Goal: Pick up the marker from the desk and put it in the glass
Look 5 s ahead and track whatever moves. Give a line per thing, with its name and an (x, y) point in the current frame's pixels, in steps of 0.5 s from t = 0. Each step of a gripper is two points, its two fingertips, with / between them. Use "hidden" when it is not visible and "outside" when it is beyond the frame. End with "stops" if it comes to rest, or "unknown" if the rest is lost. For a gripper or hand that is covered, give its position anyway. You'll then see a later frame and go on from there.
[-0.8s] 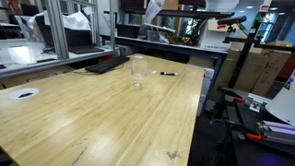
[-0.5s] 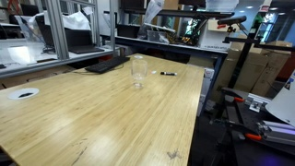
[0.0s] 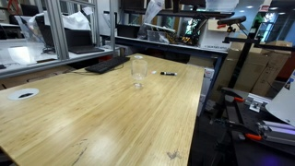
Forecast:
gripper: (175, 13)/(169, 9) (168, 25)/(169, 24) (166, 28)/(168, 27) (168, 34)/(168, 33) (171, 52)/(173, 51) (172, 61)/(177, 63) (172, 61)/(177, 63) (166, 58)/(170, 62) (167, 65)/(170, 69) (165, 64)/(169, 68) (164, 69)/(168, 72)

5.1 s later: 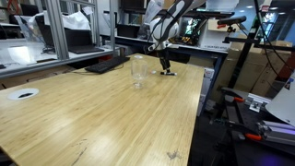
black and white marker: (169, 74) (169, 74) (168, 73) (166, 68) (164, 57) (162, 51) (159, 51) (152, 50) (142, 50) (138, 52) (139, 58)
gripper: (165, 70)/(169, 72) (165, 72)/(168, 75) (166, 73)/(167, 74) (165, 70)/(166, 71) (161, 50)/(162, 50) (157, 48)/(158, 49) (155, 46)/(156, 47) (150, 46)/(151, 48) (140, 44)/(140, 45) (135, 48)/(135, 49) (138, 53)/(138, 54)

